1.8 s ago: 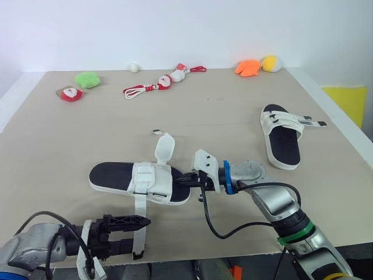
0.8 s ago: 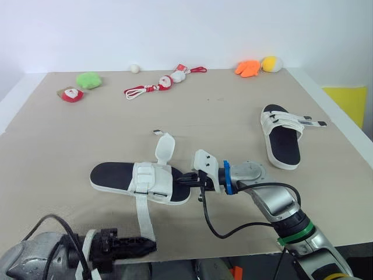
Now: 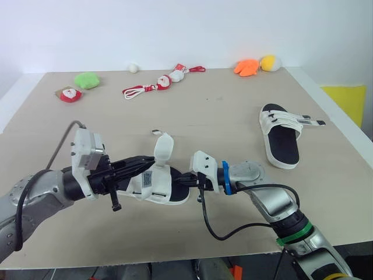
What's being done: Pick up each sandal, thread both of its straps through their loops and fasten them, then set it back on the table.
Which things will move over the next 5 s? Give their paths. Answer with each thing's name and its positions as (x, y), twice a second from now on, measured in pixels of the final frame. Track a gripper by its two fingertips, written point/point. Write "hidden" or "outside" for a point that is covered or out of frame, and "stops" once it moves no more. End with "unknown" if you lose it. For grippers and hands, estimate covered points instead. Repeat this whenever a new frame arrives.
left gripper: (156, 158)/(155, 160) (150, 147)/(150, 150) (147, 141)/(147, 143) (146, 138)/(146, 141) (149, 146)/(149, 149) (149, 150)/(149, 153) (149, 151)/(150, 153) (149, 152)/(150, 155) (145, 152)/(148, 156) (138, 147)/(145, 156) (131, 158)/(137, 170)

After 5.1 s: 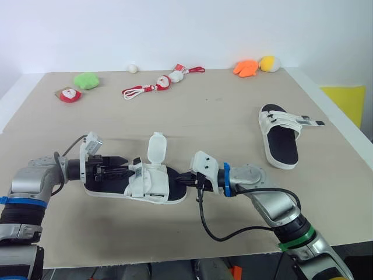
left gripper: (129, 161)/(135, 173) (129, 159)/(136, 171) (133, 152)/(141, 161) (144, 135)/(155, 147) (145, 115)/(156, 133) (146, 121)/(153, 145) (155, 118)/(154, 140) (159, 118)/(154, 139) (156, 122)/(155, 144) (153, 125)/(156, 148) (162, 124)/(161, 143)
right gripper: (175, 177)/(175, 180) (165, 180)/(165, 183) (161, 181)/(161, 184) stops

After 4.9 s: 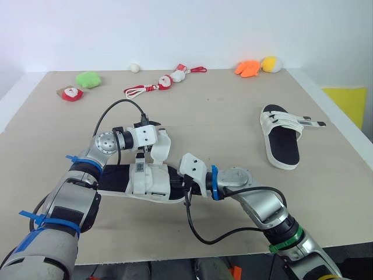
left gripper: (161, 124)/(160, 146) (166, 125)/(164, 132) (180, 126)/(175, 129) (179, 144)/(176, 153) (177, 163)/(176, 177) (172, 184)/(172, 201) (164, 194)/(167, 214) (156, 205)/(162, 226) (149, 212)/(158, 235) (147, 208)/(153, 232) (150, 210)/(155, 230)

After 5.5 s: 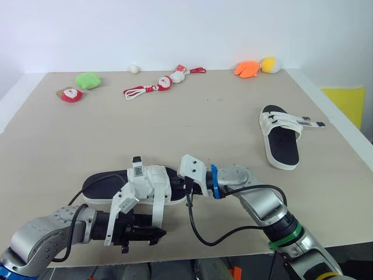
left gripper: (162, 220)/(167, 233) (163, 197)/(167, 204) (165, 173)/(167, 174) (161, 169)/(163, 170) (161, 175)/(163, 177) (162, 178)/(164, 179) (162, 178)/(164, 184) (162, 179)/(164, 193) (161, 180)/(164, 202) (167, 170)/(170, 171) (163, 179)/(164, 180)

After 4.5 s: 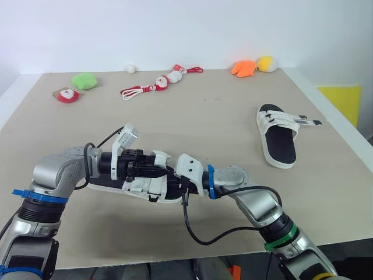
white sandal with black insole: (136, 181) (136, 181) (136, 181) (134, 182) (133, 183) (132, 185) stops
left gripper: (167, 170)/(170, 171) (163, 179)/(164, 180) (162, 188)/(164, 190) (146, 173)/(150, 188) (136, 177)/(140, 201) (129, 196)/(135, 226) (131, 210)/(137, 238) (147, 217)/(150, 230) (153, 235)/(155, 238) (146, 235)/(150, 253) (137, 211)/(140, 245)

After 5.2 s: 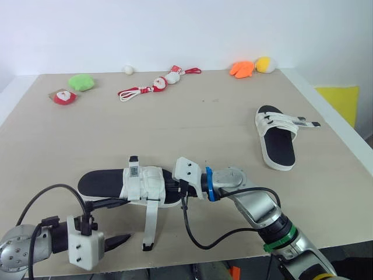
left gripper: (131, 201)/(131, 235) (160, 225)/(153, 249) (166, 232)/(158, 250) (167, 238)/(165, 243) (170, 207)/(170, 210) (169, 152)/(170, 155) (160, 146)/(161, 148) (159, 151)/(160, 153) (158, 157)/(159, 159) (159, 161)/(160, 162) (150, 148)/(160, 167)

